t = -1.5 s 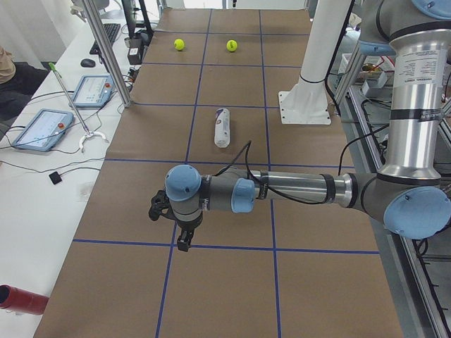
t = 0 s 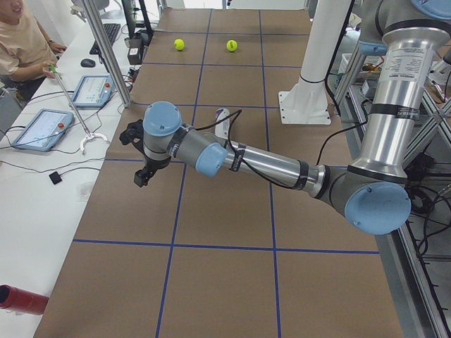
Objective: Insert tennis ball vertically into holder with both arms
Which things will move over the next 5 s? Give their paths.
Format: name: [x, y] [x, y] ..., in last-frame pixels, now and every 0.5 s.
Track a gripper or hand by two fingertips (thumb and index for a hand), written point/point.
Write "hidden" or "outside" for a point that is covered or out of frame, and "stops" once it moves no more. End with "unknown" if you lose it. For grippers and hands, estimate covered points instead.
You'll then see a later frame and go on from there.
hand on the left: [52, 66]/[56, 68] [68, 63]/[73, 65] [84, 60]/[91, 62] [87, 59]/[94, 61] stops
hand on the right: [61, 53]/[66, 49] [72, 45]/[78, 41] [84, 38]/[90, 33] [92, 34]/[99, 31] [100, 31]/[107, 30] [108, 29]/[115, 28] stops
robot's left gripper: [145, 184]/[164, 166] [145, 157]/[165, 141] [157, 128]/[177, 118] [175, 102]/[194, 95] [190, 98]/[208, 93] [201, 99]/[219, 97] [205, 102]/[222, 101] [211, 107]/[227, 107] [211, 109]/[227, 109] [211, 112]/[227, 112] [212, 115]/[228, 116]

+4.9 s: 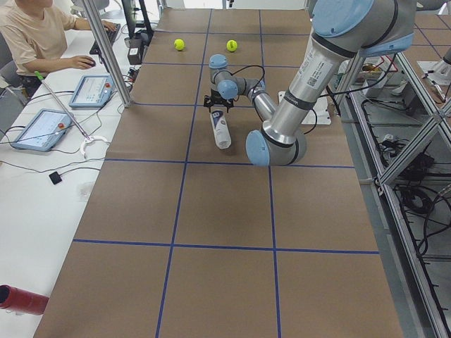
tennis ball can: [221, 129] [224, 129] [228, 129] [232, 129] [232, 129] [232, 129] [232, 129] [234, 128] [235, 123] [234, 109] [232, 95]
robot's left gripper: [212, 115]/[228, 115] [212, 113]/[228, 113] [214, 109]/[229, 105] [215, 115]/[229, 108] [217, 118]/[230, 110] [216, 119]/[229, 112] [215, 123]/[228, 115] [218, 123]/[230, 116] [219, 119]/[230, 113] [220, 96]/[232, 91] [222, 67]/[235, 63]

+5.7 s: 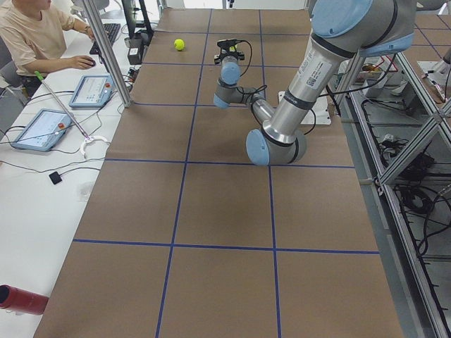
tennis ball can: hidden [221, 72] [223, 76] [225, 80] [227, 85] [228, 86] [228, 87] [229, 87] [230, 87] stops
hand on the right: [91, 37]/[95, 39] [91, 37]/[95, 38] [91, 37]/[95, 38] [91, 37]/[95, 38] [91, 37]/[95, 37] [91, 36]/[95, 37] [91, 36]/[96, 37] [95, 34]/[101, 35] [107, 31]/[114, 31] stops
robot's left gripper: [221, 54]/[234, 52] [214, 54]/[228, 53] [213, 62]/[227, 59] [219, 67]/[232, 64] [221, 72]/[234, 68] [220, 75]/[235, 70] [219, 77]/[235, 71] [220, 77]/[236, 71] [222, 78]/[238, 73] stops

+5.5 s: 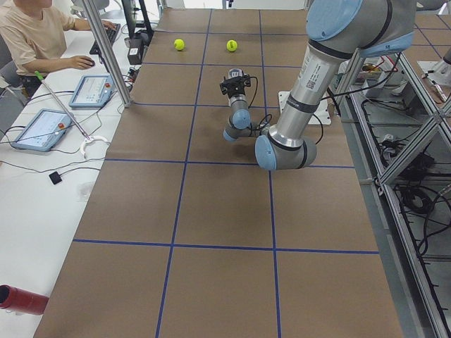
robot's left gripper: [226, 77]/[242, 72] [218, 77]/[236, 74] [220, 83]/[237, 82] [225, 85]/[242, 84] [223, 85]/[240, 84] [222, 84]/[238, 85] [226, 85]/[243, 85] [231, 81]/[247, 81] stops

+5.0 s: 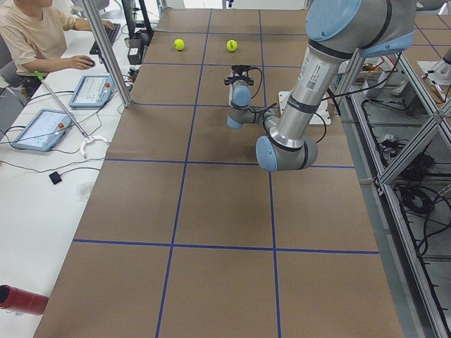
yellow tennis ball: [232, 46] [232, 46] [232, 46] [232, 46] [232, 46] [232, 46] [232, 46] [232, 46] [232, 46] [227, 45] [222, 45]
hand on the right: [108, 29]/[115, 28] [94, 33]/[101, 33] [91, 39]/[95, 42] [91, 39]/[94, 42] [94, 37]/[98, 39] [100, 34]/[106, 35] [107, 31]/[115, 31] stops
robot's right gripper: [230, 9]/[228, 3] [230, 9]/[228, 5] [228, 7]/[229, 3] [226, 18]/[228, 14] [226, 35]/[228, 29] [227, 41]/[228, 35] [230, 45]/[231, 39] [231, 49]/[232, 42] [232, 50]/[233, 45] [229, 50]/[229, 46] [221, 49]/[222, 46]

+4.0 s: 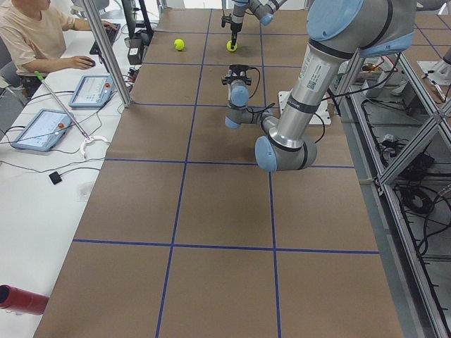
yellow tennis ball: [232, 46] [227, 45] [222, 45] [222, 47] [223, 50] [227, 56] [232, 64] hidden hidden hidden hidden
robot's right gripper: [232, 50]/[233, 45] [229, 50]/[229, 46] [221, 49]/[222, 46] [215, 43]/[219, 42] [219, 49]/[224, 48] [228, 59]/[233, 57] [232, 63]/[237, 61] [231, 62]/[237, 59] [231, 62]/[237, 58] [222, 55]/[228, 50] [210, 42]/[214, 34]

